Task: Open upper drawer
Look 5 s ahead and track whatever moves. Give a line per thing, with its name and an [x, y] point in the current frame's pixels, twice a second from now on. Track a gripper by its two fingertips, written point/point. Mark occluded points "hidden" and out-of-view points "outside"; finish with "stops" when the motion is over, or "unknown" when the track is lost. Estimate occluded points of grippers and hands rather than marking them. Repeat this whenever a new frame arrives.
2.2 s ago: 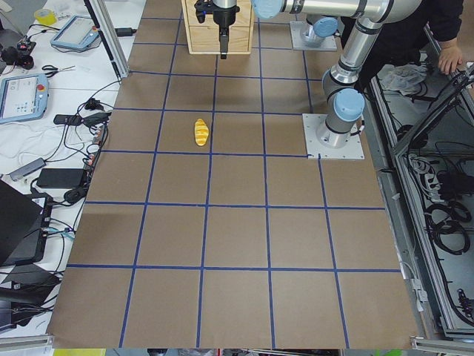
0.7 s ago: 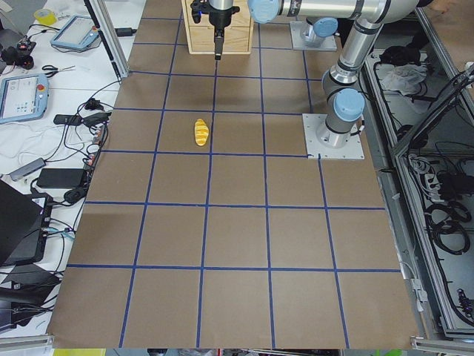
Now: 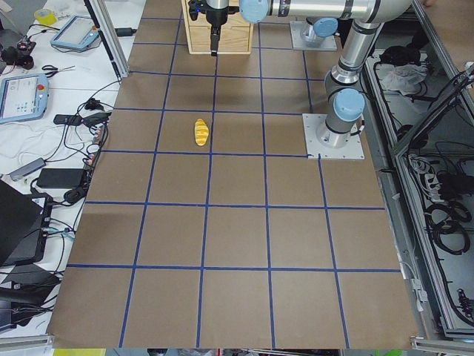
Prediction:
robot's left gripper: [215, 57]/[216, 42] [211, 47]/[213, 32] [212, 38]/[214, 22] [214, 34]/[214, 17] [215, 30]/[213, 13] [217, 29]/[214, 12] [219, 27]/[215, 10] [220, 30]/[216, 13] [221, 31]/[217, 15] [220, 32]/[216, 16] [219, 34]/[215, 19]

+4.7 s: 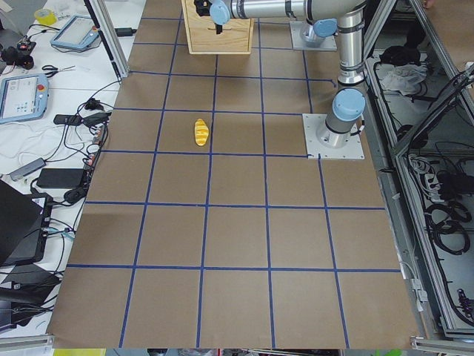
wooden upper drawer with black handle: [218, 7] [218, 8] [218, 8] [218, 10] [218, 12] [218, 15] [218, 18] [218, 21] stops
robot's left gripper: [219, 34]/[215, 18] [218, 35]/[215, 20] [218, 36]/[214, 21] [218, 36]/[214, 21] [217, 39]/[213, 24] [215, 42]/[210, 27] [214, 45]/[209, 30] [213, 49]/[208, 33] [212, 50]/[207, 35] [213, 49]/[207, 34] [213, 41]/[207, 26]

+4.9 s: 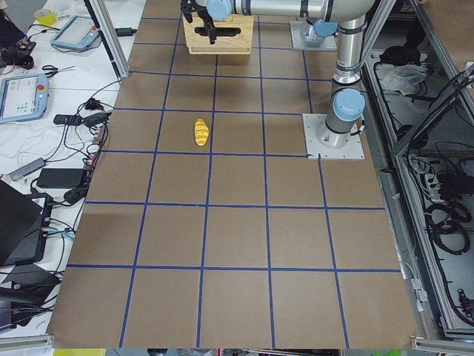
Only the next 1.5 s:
robot's left gripper: [213, 44]/[207, 29] [209, 36]/[207, 21] [206, 47]/[207, 33] [211, 63]/[213, 48]

